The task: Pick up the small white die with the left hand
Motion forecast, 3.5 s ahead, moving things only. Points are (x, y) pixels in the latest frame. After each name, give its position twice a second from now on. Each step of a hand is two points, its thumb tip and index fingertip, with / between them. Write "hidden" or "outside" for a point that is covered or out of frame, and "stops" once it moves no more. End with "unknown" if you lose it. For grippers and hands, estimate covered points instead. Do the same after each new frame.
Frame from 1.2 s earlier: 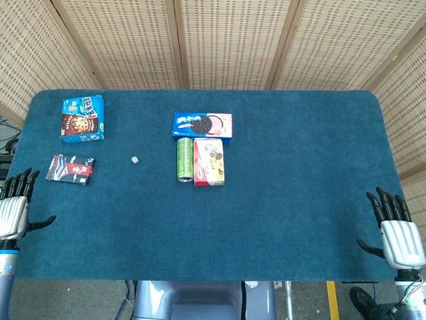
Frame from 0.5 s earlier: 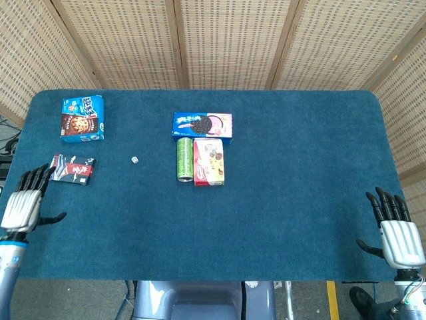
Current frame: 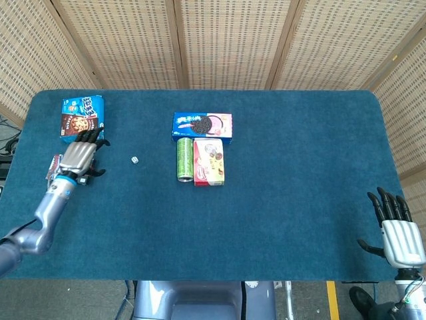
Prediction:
small white die: (134, 160) (134, 160) (134, 160) (134, 160) (134, 159) (133, 153) (136, 146) (134, 153)
left robot hand: (104, 171)/(109, 145) (129, 164)/(133, 148) (137, 165)/(139, 154) (136, 164)/(137, 155) (135, 163)/(136, 155) (135, 157)/(135, 149) (137, 150)/(139, 143) (125, 148)/(130, 130)

